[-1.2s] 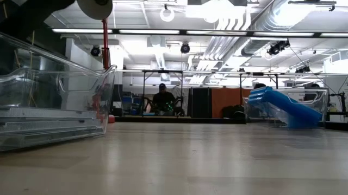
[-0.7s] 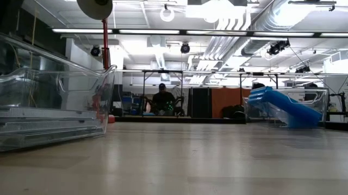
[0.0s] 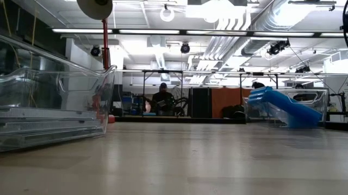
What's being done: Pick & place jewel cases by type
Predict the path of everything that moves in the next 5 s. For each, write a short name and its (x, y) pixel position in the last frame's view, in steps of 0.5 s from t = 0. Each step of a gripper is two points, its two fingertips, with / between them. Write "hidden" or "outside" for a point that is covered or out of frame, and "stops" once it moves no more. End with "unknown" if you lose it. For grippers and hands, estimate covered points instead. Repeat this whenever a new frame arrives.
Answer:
robot's left gripper: outside outside outside outside (120, 12)/(118, 6) (116, 21)/(114, 15) (112, 37)/(110, 31) (109, 44)/(107, 38) (107, 45)/(103, 41) stops
robot's right gripper: outside outside outside outside outside outside/(289, 4) (289, 2)/(289, 10) (290, 14)/(289, 22) (289, 30)/(289, 36) (288, 29)/(288, 36) (278, 49)/(279, 54)

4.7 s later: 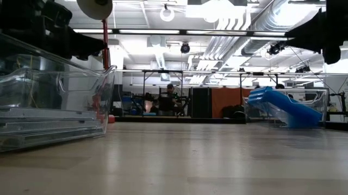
robot's left gripper: (108, 45)/(104, 43) (108, 46)/(105, 44) (109, 49)/(107, 46) (109, 56)/(107, 56) (99, 81)/(95, 82) (86, 89)/(79, 88) (80, 97)/(72, 95) stops
robot's right gripper: (285, 34)/(286, 40) (273, 56)/(275, 61) (265, 72)/(265, 76) (265, 81)/(264, 84) (270, 92)/(269, 93) (279, 109)/(279, 109) (281, 109)/(281, 109) (281, 110)/(281, 110) (280, 108)/(280, 108) stops

